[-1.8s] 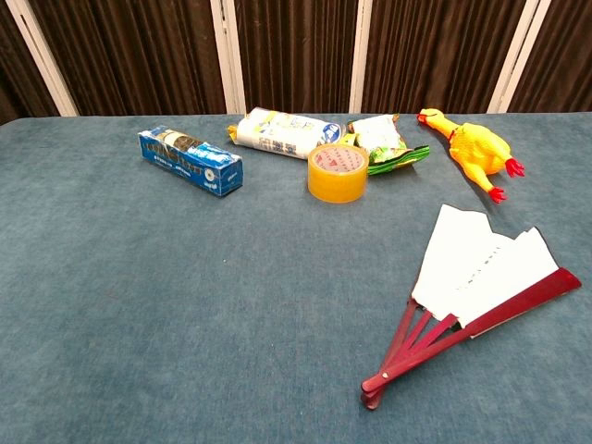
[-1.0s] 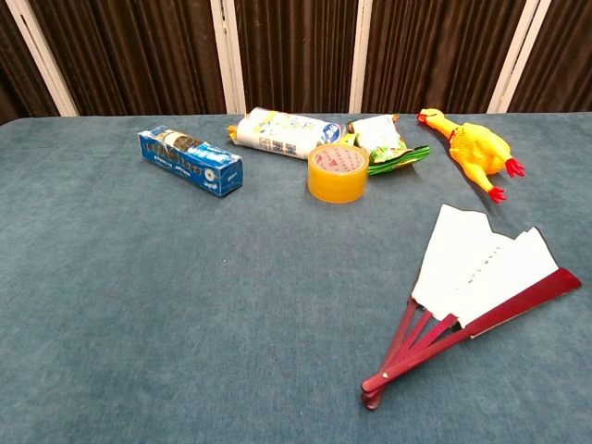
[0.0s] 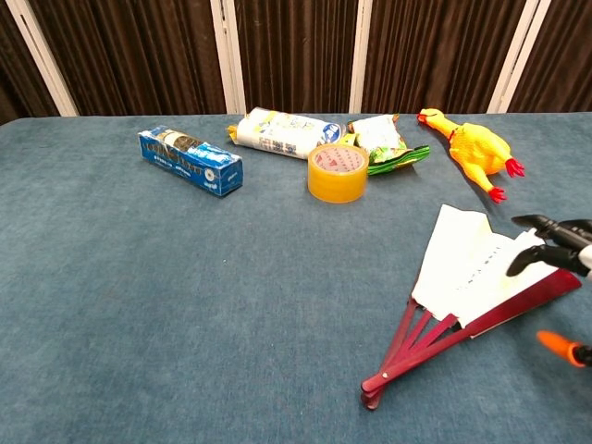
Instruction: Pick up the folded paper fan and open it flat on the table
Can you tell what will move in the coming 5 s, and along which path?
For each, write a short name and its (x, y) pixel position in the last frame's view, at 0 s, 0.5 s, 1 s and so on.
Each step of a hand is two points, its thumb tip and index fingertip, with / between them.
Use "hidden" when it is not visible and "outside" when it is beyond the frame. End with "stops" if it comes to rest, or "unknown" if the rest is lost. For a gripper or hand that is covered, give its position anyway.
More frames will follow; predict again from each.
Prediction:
white paper folding fan with red ribs: (474, 288) (474, 288) (474, 288) (473, 281) (474, 277) (475, 278) (477, 276) (481, 236) (469, 161) (418, 93) (342, 68)
right robot hand: (537, 334)/(508, 275) (511, 349)/(473, 267) (484, 343)/(459, 290) (478, 324)/(465, 284) (484, 316)/(473, 282) (480, 319)/(478, 294) (478, 316)/(484, 300) (489, 251)/(496, 236) (477, 150)/(484, 133) (416, 70)/(421, 48) (329, 32)/(334, 12)

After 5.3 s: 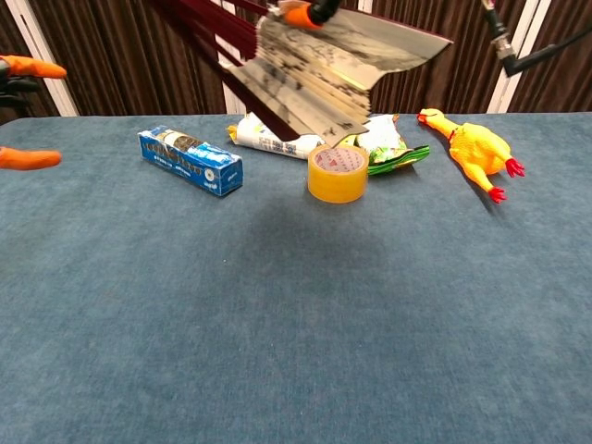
white paper folding fan with red ribs: (302, 61) (242, 74) (228, 74) (248, 68) (257, 74) (274, 80) (280, 65) (305, 58) (346, 65) (373, 78) (407, 105)
left robot hand: (60, 157)/(66, 73) (131, 165)/(135, 84) (194, 191)/(196, 123) (220, 177)/(217, 117) (239, 166)/(231, 115) (232, 147)/(218, 123) (198, 119)/(183, 93) (163, 91)/(141, 64) (148, 86)/(128, 62) (153, 85)/(137, 48) (147, 73)/(132, 0)
right robot hand: (284, 16)/(289, 0) (229, 35)/(238, 11) (210, 31)/(220, 7) (220, 13)/(230, 0) (233, 22)/(242, 0) (259, 13)/(271, 0) (334, 0)/(344, 0) (441, 0)/(447, 0) (511, 3)/(515, 0) (525, 24)/(526, 8) (546, 73)/(539, 47)

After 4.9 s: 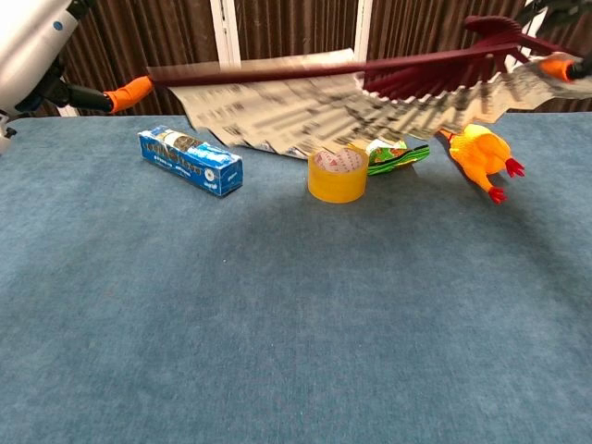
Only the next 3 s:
white paper folding fan with red ribs: (398, 92) (444, 154) (450, 165) (473, 172) (474, 206) (479, 222) (481, 224)
left robot hand: (151, 81)/(139, 0) (131, 37)/(106, 0) (86, 57)/(60, 0) outside outside outside outside
right robot hand: (540, 65)/(536, 42) (569, 105)/(547, 69) (579, 111)/(561, 69) (590, 115)/(583, 81) (590, 167)/(590, 124) (590, 195)/(580, 130) outside

